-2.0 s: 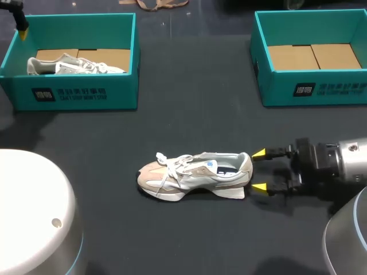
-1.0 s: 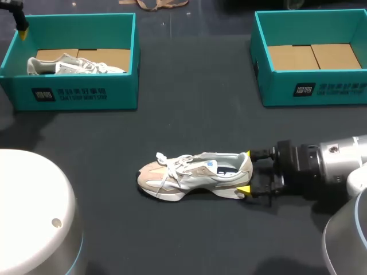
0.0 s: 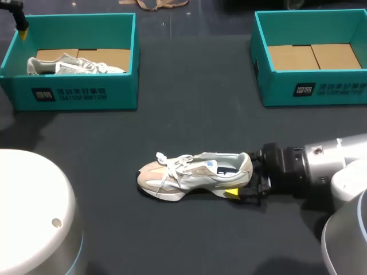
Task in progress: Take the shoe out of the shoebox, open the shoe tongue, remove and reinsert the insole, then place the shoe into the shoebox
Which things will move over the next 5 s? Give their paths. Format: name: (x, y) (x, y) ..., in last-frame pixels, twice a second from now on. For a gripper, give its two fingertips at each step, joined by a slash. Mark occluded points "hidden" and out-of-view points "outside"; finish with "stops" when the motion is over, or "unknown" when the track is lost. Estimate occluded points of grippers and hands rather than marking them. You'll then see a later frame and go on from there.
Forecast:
robot's left gripper: (21, 38)/outside (21, 38)/outside (21, 38)/outside (21, 38)/outside (24, 40)/outside (26, 38)/outside (43, 50)/(16, 70) (73, 74)/(59, 97) (96, 96)/(99, 117) (106, 120)/(125, 136) (121, 134)/(141, 149)

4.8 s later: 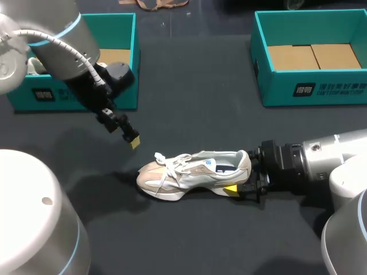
robot's left gripper: (115, 132)/(135, 145) (130, 134)/(149, 150) (133, 130)/(155, 143) (140, 148)/(172, 150) (156, 155)/(191, 156) (174, 158)/(208, 158) (183, 156)/(217, 156) (184, 152)/(218, 153) (190, 158)/(222, 162) (186, 166)/(216, 172) (184, 164)/(207, 169)

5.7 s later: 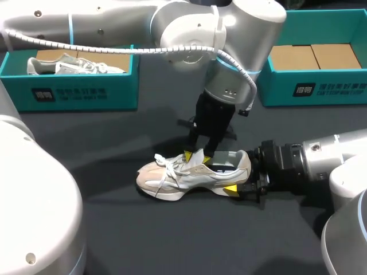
robot's left gripper: (188, 160)/(199, 163) (189, 158)/(190, 158) (162, 164)/(163, 164) (144, 175)/(148, 174) (126, 177)/(143, 173) (141, 145)/(164, 142) (177, 131)/(184, 132) (188, 130)/(188, 130) (203, 136)/(203, 136) (211, 143)/(211, 143) (215, 147)/(215, 147)

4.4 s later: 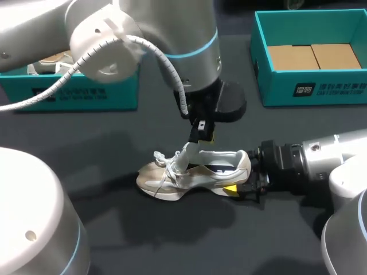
blue insole: (195, 176) (195, 176) (195, 176) (195, 176) (195, 176) (195, 176) (195, 176) (195, 176) (195, 174) (194, 170) (197, 165)
robot's left gripper: (209, 142)/(209, 142) (215, 146)/(215, 146) (216, 159)/(216, 159) (215, 165)/(215, 165) (218, 173)/(218, 173) (206, 179)/(206, 179) (203, 176)/(199, 187) (202, 173)/(199, 185) (200, 172)/(200, 175) (196, 167)/(196, 168) (200, 162)/(200, 163)

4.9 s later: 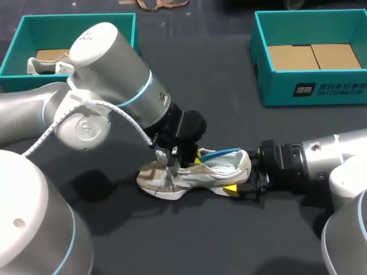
blue insole: (194, 167) (202, 163) (205, 165) (204, 162) (206, 160) (217, 153) (230, 140) (235, 129) (230, 118) (216, 107) (207, 100)
robot's left gripper: (198, 163)/(197, 164) (211, 157)/(211, 159) (221, 149)/(220, 168) (225, 153)/(225, 168) (230, 156)/(230, 157) (241, 149)/(241, 151) (259, 141)/(258, 143) (258, 137)/(258, 139) (265, 105)/(264, 106) (246, 97)/(245, 98) (233, 82)/(233, 83)

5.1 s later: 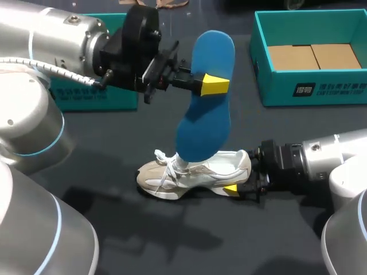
blue insole: (205, 99) (198, 105) (189, 109) stops
robot's left gripper: (230, 84)/(229, 86) (225, 86)/(224, 88) (210, 92)/(210, 93) stops
robot's right gripper: (224, 190)/(224, 166) (224, 190)/(224, 166) (224, 190)/(224, 166) (225, 190)/(225, 166) (230, 189)/(231, 163) (239, 182)/(238, 156) (240, 177)/(241, 151) (223, 171)/(228, 145) (220, 169)/(224, 143) (214, 164)/(216, 137) (210, 164)/(211, 138)

